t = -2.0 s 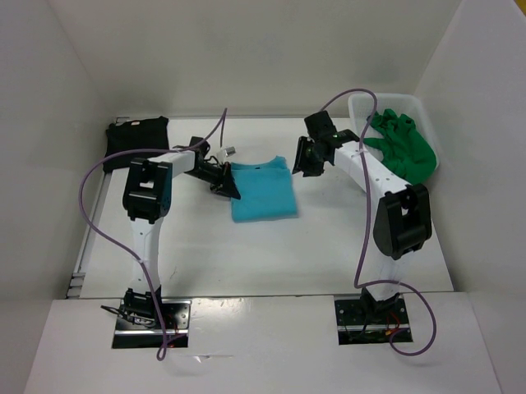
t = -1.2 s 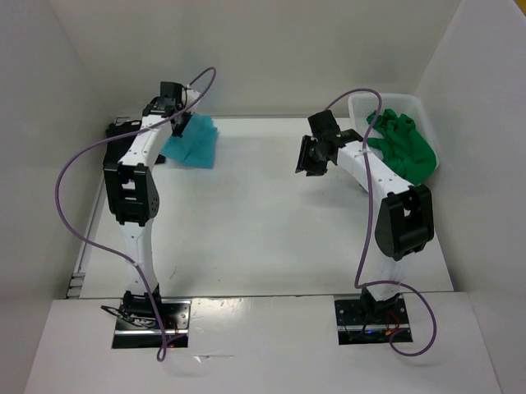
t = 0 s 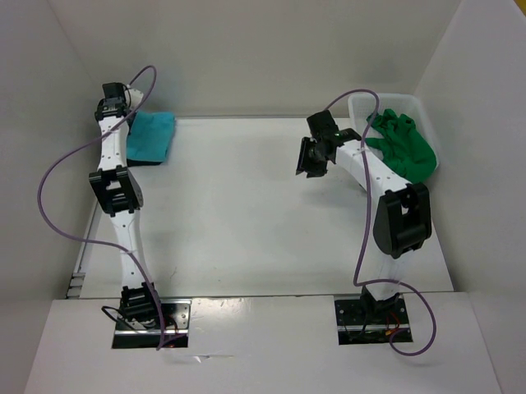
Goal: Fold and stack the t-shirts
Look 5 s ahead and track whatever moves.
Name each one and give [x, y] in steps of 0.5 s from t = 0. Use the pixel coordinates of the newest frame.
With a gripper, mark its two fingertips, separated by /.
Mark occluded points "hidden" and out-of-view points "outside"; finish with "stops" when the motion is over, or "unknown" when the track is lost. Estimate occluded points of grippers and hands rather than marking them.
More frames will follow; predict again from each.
green t-shirt: [398, 154] [398, 154] [398, 154] [397, 154] [392, 147] [368, 130] [325, 181] [282, 232] [279, 236] [279, 236] [277, 226]
robot's left gripper: [116, 130]/[120, 132] [89, 136]/[113, 143] [157, 126]/[178, 137] [171, 153]/[189, 163] [174, 154]/[192, 165] [172, 149]/[191, 161] [149, 139]/[172, 150] [275, 212]/[272, 241] [297, 261]/[288, 286] [300, 276]/[300, 276] [266, 174]/[266, 174]
robot's right gripper: [298, 173]/[307, 175] [305, 156]/[324, 160] [399, 138]/[420, 150] [399, 160]/[411, 165] [401, 139]/[401, 139] [391, 45]/[391, 45] [309, 78]/[339, 85] [348, 131]/[375, 146] [374, 143]/[399, 162] [369, 150]/[393, 168] [353, 163]/[376, 179]

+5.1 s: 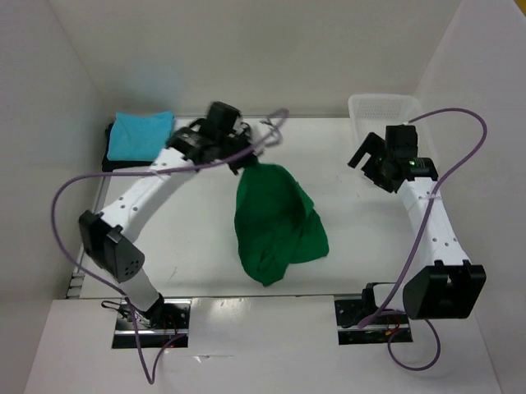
green t-shirt: [277, 225] [257, 216] [257, 216] [257, 216] [257, 213] [256, 200] [255, 202] [254, 205] [250, 212] stops
robot's left gripper: [256, 165]/[256, 165] [181, 146]/[194, 153] [220, 212]/[227, 227] [209, 221]/[217, 237] [209, 219]/[217, 235] [215, 220]/[222, 237] [239, 255]/[238, 277] [238, 258]/[238, 258] [210, 259]/[210, 259] [208, 217]/[211, 244] [161, 162]/[182, 167]
robot's right gripper: [351, 164]/[374, 180] [310, 181]/[335, 189] [275, 224]/[300, 224] [264, 264]/[280, 263] [274, 205]/[274, 205] [314, 125]/[338, 131] [304, 188]/[330, 192] [280, 218]/[300, 223] [329, 218]/[329, 218] [299, 156]/[321, 166] [272, 144]/[292, 147]

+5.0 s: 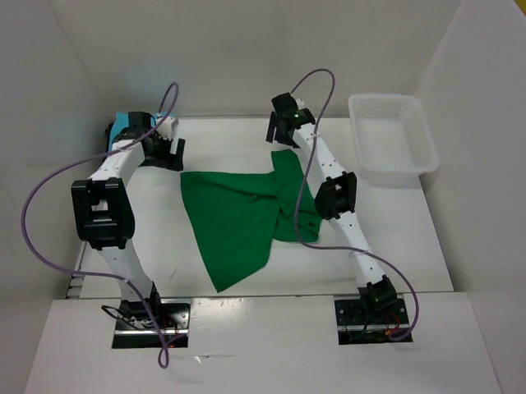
green t-shirt: [248, 215] [248, 215] [248, 215] [248, 215] [248, 215] [233, 185] [263, 93] [243, 190] [244, 171] [262, 99] [261, 150]
robot's left gripper: [162, 163]/[184, 168] [173, 173]/[194, 177] [183, 170]/[196, 173] [192, 177]/[204, 179] [187, 181]/[194, 183] [175, 144]/[175, 144] [144, 91]/[144, 91] [165, 222]/[165, 222] [160, 220]/[160, 220] [154, 65]/[154, 65] [176, 181]/[176, 181]
robot's right gripper: [273, 142]/[292, 146] [265, 156]/[282, 157] [275, 157]/[275, 157] [281, 157]/[281, 157] [284, 151]/[284, 151] [300, 119]/[300, 119] [364, 53]/[364, 53] [311, 224]/[311, 224] [317, 207]/[317, 207] [375, 63]/[375, 63] [348, 171]/[348, 171]

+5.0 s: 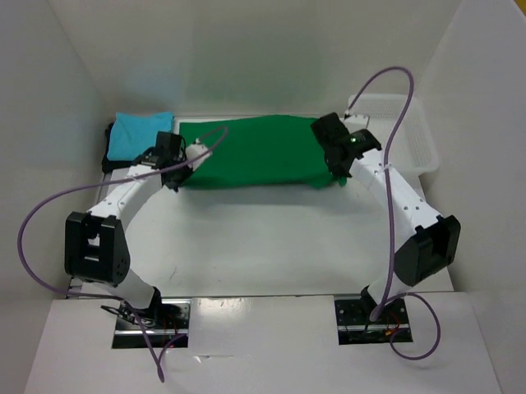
green t-shirt: [261, 153] [254, 188] [272, 128] [283, 111] [273, 83] [263, 54] [252, 114] [249, 191] [247, 211] [246, 207] [244, 206]
robot's left gripper: [176, 181]/[176, 181] [167, 201]/[167, 201] [146, 37]/[146, 37] [166, 112]/[166, 112] [149, 122]/[149, 122] outside [175, 65]/[175, 65] [172, 216]/[172, 216] [164, 244]/[164, 244] [156, 238]/[156, 238] [157, 233]/[157, 233]
robot's right gripper: [348, 171]/[348, 171] [329, 204]/[329, 204] [378, 67]/[378, 67] [358, 118]/[358, 118] [344, 138]/[344, 138] outside [340, 62]/[340, 62] [325, 219]/[325, 219] [325, 237]/[325, 237] [317, 192]/[317, 192] [315, 189]/[315, 189]

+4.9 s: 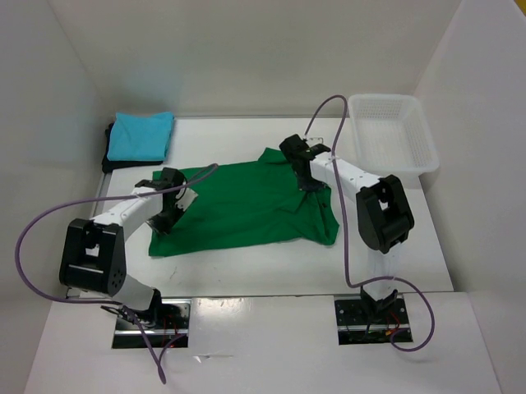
robot's left gripper: [159, 234]/[159, 234] [153, 229]/[158, 232] [139, 222]/[161, 232] [151, 239]/[161, 245] [147, 238]/[157, 246] [145, 236]/[157, 246] [144, 236]/[157, 246] [143, 235]/[157, 246] [142, 235]/[156, 246] [139, 232]/[157, 246] [116, 199]/[139, 215]
robot's right gripper: [316, 189]/[316, 189] [308, 181]/[317, 180] [329, 223]/[339, 229] [330, 235]/[330, 235] [354, 229]/[361, 240] [314, 225]/[329, 233] [338, 242]/[338, 242] [316, 232]/[329, 239] [334, 241]/[334, 241] [338, 234]/[344, 238] [336, 225]/[344, 231]

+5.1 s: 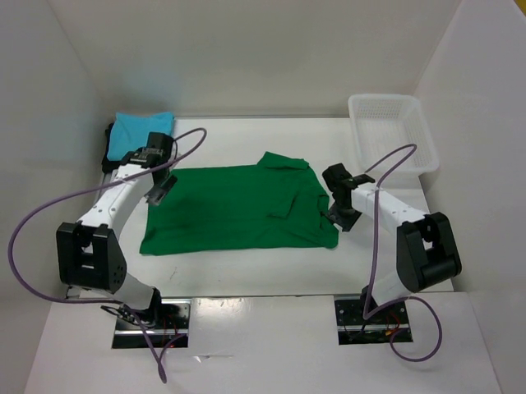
robot's left gripper: [124, 182]/[147, 199] [262, 192]/[267, 217] [280, 194]/[284, 219] [281, 191]/[286, 215] [264, 176]/[273, 199] [235, 171]/[248, 191] [134, 218]/[157, 233] [121, 244]/[144, 256] [115, 226]/[139, 235] [121, 218]/[144, 227] [129, 220]/[152, 230]
robot's right gripper: [335, 223]/[344, 229] [337, 218]/[345, 225] [336, 223]/[344, 229] [336, 224]/[343, 230] [336, 225]/[344, 231] [335, 223]/[346, 232] [322, 234]/[340, 248] [326, 239]/[335, 246] stops

